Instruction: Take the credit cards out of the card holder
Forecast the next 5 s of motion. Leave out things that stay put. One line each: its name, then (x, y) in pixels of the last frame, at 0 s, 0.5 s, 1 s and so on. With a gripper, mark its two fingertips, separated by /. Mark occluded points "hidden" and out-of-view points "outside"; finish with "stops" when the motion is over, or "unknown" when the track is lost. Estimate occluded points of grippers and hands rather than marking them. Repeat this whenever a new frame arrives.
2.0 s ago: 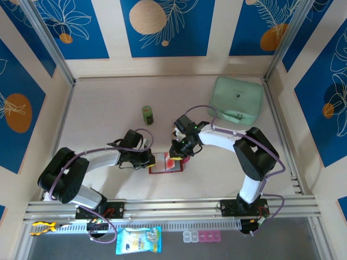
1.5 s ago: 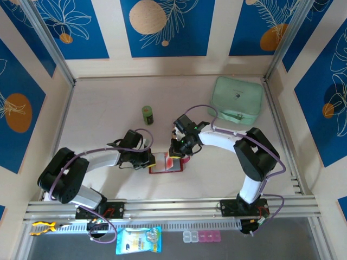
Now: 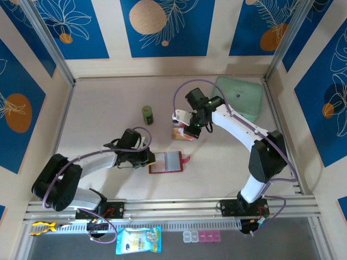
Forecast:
red and white credit card: (187, 134) (186, 131) (184, 127) (183, 124) hidden hidden hidden (183, 124) stops
robot's left gripper: (154, 160)/(155, 160) (153, 161)/(155, 160) (153, 160)/(155, 159) (153, 160)/(155, 159) (152, 161)/(153, 161) (150, 162)/(150, 162) (150, 163)/(150, 162) stops
robot's right gripper: (190, 130)/(190, 130) (191, 116)/(191, 116) (189, 116)/(190, 116) (188, 117)/(189, 115) (181, 130)/(181, 129) (174, 143)/(174, 143) (167, 150)/(169, 150) (161, 156)/(166, 157) (156, 157)/(161, 158) (156, 159)/(161, 160) (159, 160)/(165, 160)

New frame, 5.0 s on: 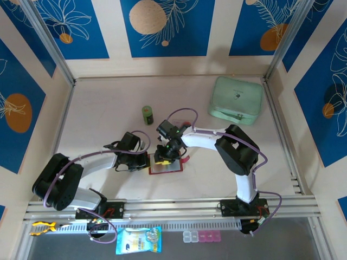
robot's left gripper: (149, 164)/(149, 164) (149, 164)/(149, 164) (149, 160)/(150, 160) (153, 157)/(157, 156) (158, 158)/(162, 156) (157, 159)/(162, 157) (159, 160)/(163, 158) (164, 154)/(168, 152) (171, 153)/(177, 150) (178, 156)/(184, 154) (174, 148)/(180, 146)
robot's right gripper: (159, 160)/(165, 160) (162, 160)/(168, 160) (164, 159)/(169, 161) (164, 158)/(168, 160) (164, 158)/(168, 160) (164, 158)/(168, 160) (165, 156)/(169, 157) (171, 146)/(175, 148) (184, 143)/(188, 145) (191, 145)/(195, 148) (186, 148)/(190, 151)

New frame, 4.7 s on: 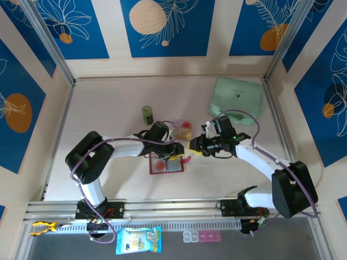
robot's left gripper: (179, 156)/(185, 153) (166, 148)/(172, 146) (153, 156)/(155, 155) (152, 161)/(152, 161) (152, 162)/(152, 162) (152, 162)/(152, 162) (151, 162)/(151, 162) (155, 161)/(155, 161) (156, 163)/(156, 163) stops
robot's right gripper: (191, 146)/(195, 148) (180, 151)/(184, 154) (166, 155)/(170, 156) (162, 157)/(166, 158) (163, 159)/(166, 160) (163, 159)/(166, 160) (164, 158)/(167, 159) (165, 156)/(169, 157) (167, 157)/(170, 158) stops

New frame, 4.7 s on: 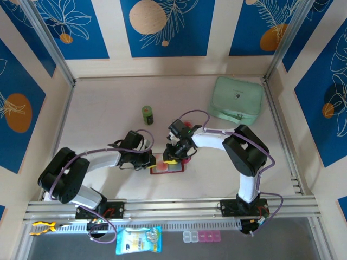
white credit card with red circle: (162, 163) (162, 162) (161, 162) (161, 162) (165, 162) (169, 162) (170, 162) (170, 162) (173, 157) (177, 146) (180, 134)
robot's right gripper: (167, 159)/(170, 160) (166, 159)/(170, 160) (168, 158)/(170, 159) (165, 157)/(167, 158) (170, 157)/(170, 158) (176, 158)/(176, 158) (175, 157)/(176, 157) (176, 157)/(176, 157) (177, 154)/(178, 154) (188, 140)/(188, 140) (198, 126)/(198, 126)

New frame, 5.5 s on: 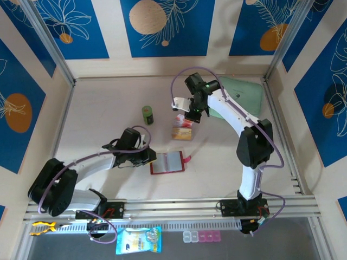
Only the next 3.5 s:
robot's left gripper: (155, 158)/(157, 157) (152, 160)/(153, 159) (149, 160)/(151, 159) (132, 152)/(147, 147) (109, 138)/(128, 135) (100, 126)/(119, 126) (96, 124)/(116, 123) (102, 123)/(121, 123)
robot's right gripper: (192, 116)/(192, 116) (191, 118)/(192, 117) (191, 117)/(192, 114) (197, 124)/(208, 110) (215, 126)/(233, 122) (223, 122)/(241, 123) (224, 120)/(242, 122) (224, 119)/(242, 121)

